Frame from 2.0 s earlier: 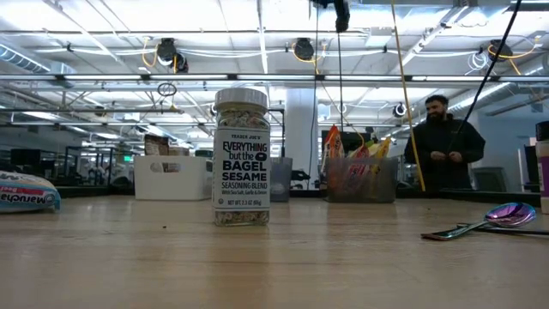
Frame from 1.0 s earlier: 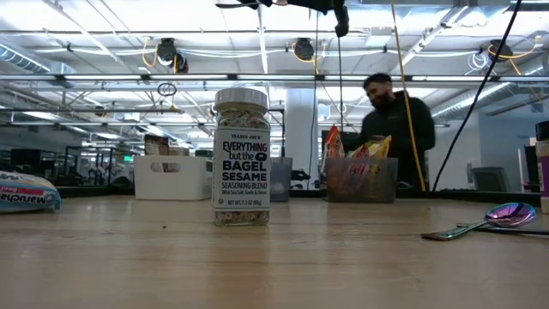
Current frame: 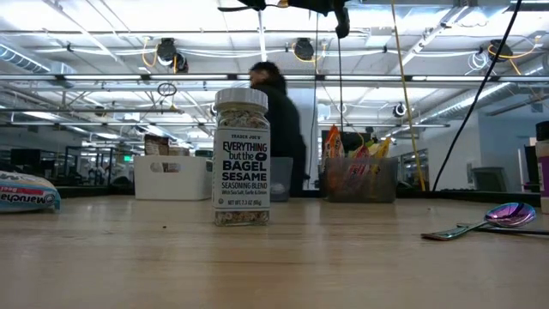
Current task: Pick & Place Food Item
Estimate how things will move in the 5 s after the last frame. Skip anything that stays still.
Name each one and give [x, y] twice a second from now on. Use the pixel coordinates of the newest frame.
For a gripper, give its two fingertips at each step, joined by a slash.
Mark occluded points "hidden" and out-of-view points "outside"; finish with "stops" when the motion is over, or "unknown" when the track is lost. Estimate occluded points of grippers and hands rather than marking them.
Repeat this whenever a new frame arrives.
gold spoon: [254, 7] [255, 9] [255, 0] [254, 2] [254, 4] [254, 4] [256, 4] [256, 16] [251, 57] [247, 88] hidden
robot's left gripper: [261, 8]/[265, 7] [262, 12]/[265, 11] [260, 13]/[266, 11] [262, 12]/[263, 12] [263, 12]/[264, 12] [263, 12]/[263, 12] [264, 12]/[264, 11] [267, 18]/[268, 17] [256, 69]/[257, 68] [256, 119]/[257, 119] [260, 152]/[261, 152]
robot's right gripper: [290, 2]/[290, 2] [290, 2]/[290, 2] outside outside [290, 2]/[290, 2] [290, 2]/[290, 2] outside/[290, 2] outside outside/[339, 3] [350, 9]/[352, 30] [349, 11]/[352, 31]

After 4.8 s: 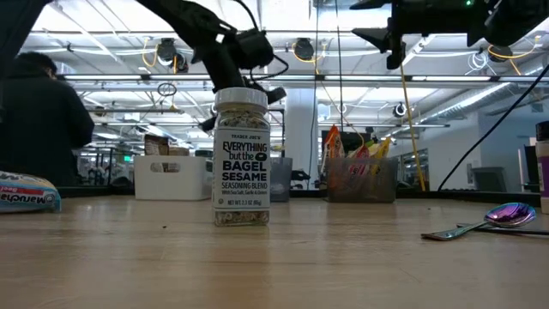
robot's left gripper: [261, 147]/[262, 147] [259, 163]/[260, 162] [259, 163]/[260, 163] [260, 178]/[261, 178] [259, 185]/[260, 185] [261, 184]/[262, 183] [261, 183]/[273, 178] [292, 92]/[301, 79] outside outside outside
robot's right gripper: [350, 9]/[352, 30] [349, 13]/[351, 34] [348, 18]/[351, 38] [348, 22]/[351, 41] [347, 24]/[351, 43] [347, 24]/[351, 43] [347, 24]/[351, 43] [347, 23]/[351, 42] [341, 19]/[342, 40] [340, 26]/[339, 49] [332, 27]/[330, 52]

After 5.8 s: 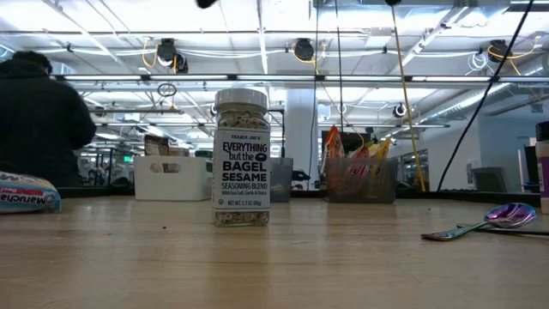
iridescent purple spoon: [483, 222] [483, 222] [483, 222] [483, 222] [483, 222] [483, 222] [482, 223] [446, 188] [362, 101] [308, 50] [282, 39]
robot's right gripper: outside outside [513, 107]/[466, 125] outside/[528, 163] [525, 165]/[530, 194] [514, 185]/[524, 210] [510, 198]/[519, 218] [499, 200]/[500, 201] [407, 105]/[407, 105] [351, 48]/[351, 49] [326, 51]/[326, 51]

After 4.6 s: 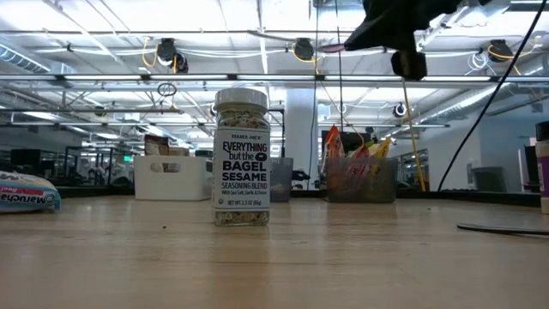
iridescent purple spoon: [299, 42] [278, 36] [267, 29] [265, 25] [266, 24] [267, 25] [264, 28] [265, 40] [269, 72] [268, 105] hidden
robot's left gripper: outside [264, 9]/outside [252, 33]/[252, 28] [250, 37]/[250, 33] [250, 38]/[250, 37] [250, 37]/[250, 37] [249, 38]/[249, 38] [243, 53]/[243, 53] [262, 72]/[262, 72] [273, 116]/[273, 116] [264, 143]/[264, 142]
robot's right gripper: [346, 49]/[346, 49] [320, 46]/[320, 46] [313, 38]/[313, 38] [309, 32]/[309, 32] [309, 33]/[309, 33] [309, 34]/[309, 34] [302, 12]/[303, 17] [299, 14]/[304, 35] [305, 7]/[310, 27] [327, 30]/[332, 47] [331, 47]/[336, 63]

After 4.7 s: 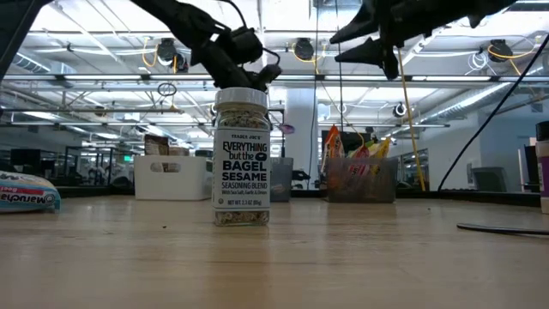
iridescent purple spoon: [268, 119] hidden hidden [273, 182] stops
robot's left gripper: [272, 129]/[272, 128] [265, 160]/[266, 160] [264, 176]/[264, 176] [261, 184]/[261, 184] [259, 185]/[260, 184] [263, 181]/[272, 176] [274, 79]/[280, 68] outside outside outside outside
robot's right gripper: [331, 43]/[335, 58] [331, 48]/[336, 64] [331, 49]/[336, 64] [331, 51]/[336, 66] [331, 51]/[336, 66] [331, 50]/[335, 65] [330, 49]/[335, 64] [327, 39]/[331, 56] [307, 19]/[309, 41] outside/[285, 26] outside/[282, 11]

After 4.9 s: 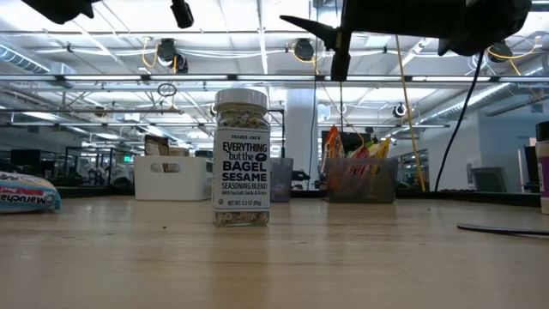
robot's right gripper: outside/[281, 18] outside outside outside [524, 79]/[494, 100] outside/[539, 120] outside outside outside outside outside

